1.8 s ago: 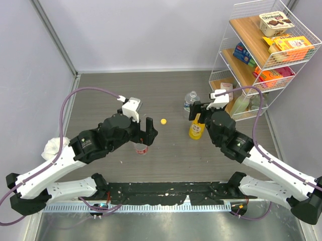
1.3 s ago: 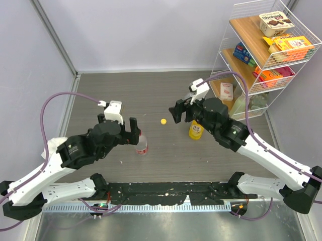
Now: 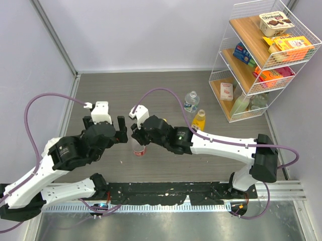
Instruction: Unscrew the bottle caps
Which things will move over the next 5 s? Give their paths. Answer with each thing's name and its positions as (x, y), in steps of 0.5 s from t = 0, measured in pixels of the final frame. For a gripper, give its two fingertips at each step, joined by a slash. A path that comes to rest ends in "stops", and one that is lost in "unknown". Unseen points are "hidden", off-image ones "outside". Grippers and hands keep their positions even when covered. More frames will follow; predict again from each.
clear bottle with red label: (138, 144) (143, 133) (148, 122) (152, 122) (154, 124) (154, 125) (153, 125) (153, 125) (153, 125) (153, 129) (156, 134)
robot's left gripper: (104, 127)/(126, 127) (108, 127)/(129, 129) (123, 128)/(143, 133) (135, 132)/(153, 139) (143, 136)/(155, 142) (144, 137)/(153, 141) (143, 137)/(152, 140) (144, 135)/(153, 138) (144, 134)/(153, 138) (145, 138)/(153, 142) (154, 144)/(160, 150)
robot's right gripper: (134, 134)/(138, 130) (139, 127)/(144, 122) (152, 104)/(158, 101) (158, 106)/(161, 105) (159, 105)/(161, 105) (158, 100)/(166, 100) (157, 94)/(168, 96) (157, 96)/(163, 98) (156, 97)/(161, 97) (153, 98)/(156, 97) (157, 103)/(156, 100)

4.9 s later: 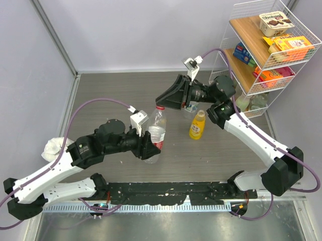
clear bottle with red label: (156, 135) (156, 133) (154, 130) (152, 126) (152, 125) (154, 127) (156, 129) (158, 131) (161, 134) (162, 134) (154, 131)
red bottle cap: (160, 106) (161, 105) (160, 103) (160, 99) (160, 99) (161, 100) (162, 101) (163, 102) (164, 102) (168, 96) hidden
robot's left gripper: (154, 144)/(160, 150) (154, 144)/(160, 150) (150, 139)/(157, 144) (145, 134)/(153, 137) (145, 133)/(153, 137) (144, 133)/(153, 137) (146, 135)/(155, 139) (155, 140)/(162, 145) (160, 143)/(166, 149) (162, 146)/(166, 152) (159, 143)/(164, 149)
robot's right gripper: (156, 103)/(155, 100) (160, 104)/(157, 97) (160, 88)/(166, 83) (162, 84)/(175, 86) (156, 96)/(166, 97) (157, 96)/(162, 96) (156, 96)/(161, 96) (159, 100)/(160, 97) (161, 102)/(160, 99) (166, 98)/(165, 94) (167, 95)/(167, 92)

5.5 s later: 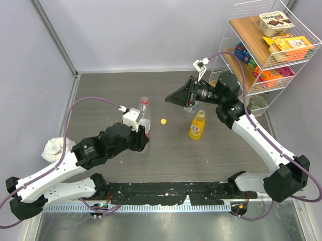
clear bottle with red label: (143, 126) (140, 125) (137, 130) (136, 129) (139, 128) (143, 128) (145, 127) (147, 128) (148, 129) (151, 128) (154, 125)
red bottle cap: hidden hidden hidden (167, 138) (163, 136) (162, 135) (161, 135) (159, 135) (159, 135) hidden hidden
robot's left gripper: (140, 135)/(148, 139) (135, 134)/(143, 136) (135, 141)/(142, 141) (136, 140)/(143, 140) (138, 140)/(145, 140) (143, 139)/(149, 140) (149, 139)/(153, 141) (150, 140)/(154, 142) (150, 140)/(154, 143) (147, 135)/(155, 141) (134, 125)/(147, 130)
robot's right gripper: (166, 99)/(167, 97) (154, 124)/(158, 121) (160, 133)/(165, 130) (162, 134)/(170, 129) (161, 128)/(175, 120) (155, 121)/(170, 113) (142, 111)/(149, 104) (141, 108)/(143, 106) (141, 108)/(143, 106) (145, 109)/(148, 107) (151, 107)/(155, 105)

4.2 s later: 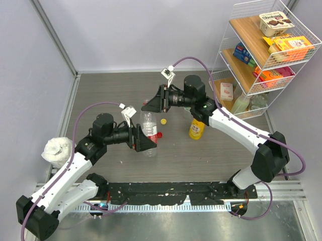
clear bottle with red label: (149, 130) (152, 127) (156, 124) (156, 122) (152, 122) (148, 123) (147, 124) (148, 125) stops
robot's left gripper: (148, 138)/(156, 144) (142, 129)/(152, 135) (133, 126)/(147, 131) (132, 127)/(145, 132) (131, 128)/(145, 132) (130, 128)/(144, 133) (129, 129)/(142, 134) stops
robot's right gripper: (143, 108)/(145, 107) (147, 108)/(150, 106) (152, 107)/(156, 105) (151, 105)/(156, 102) (147, 106)/(153, 103) (144, 109)/(150, 105) (142, 116)/(148, 112) (143, 117)/(150, 112) (140, 118)/(156, 108) (136, 117)/(150, 105) (143, 108)/(157, 98)

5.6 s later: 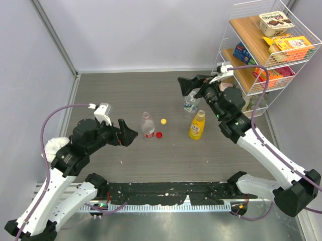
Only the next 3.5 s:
robot's left gripper: (121, 130)/(137, 132) (111, 128)/(129, 127) (107, 127)/(126, 124) (106, 128)/(125, 126) (106, 131)/(124, 130) (106, 133)/(125, 130) (107, 137)/(125, 132) (109, 140)/(127, 135)
robot's right gripper: (180, 78)/(197, 75) (204, 86)/(224, 88) (214, 93)/(235, 96) (220, 103)/(240, 107) (221, 107)/(241, 111) (225, 108)/(244, 114) (222, 110)/(240, 117) (220, 112)/(238, 118)

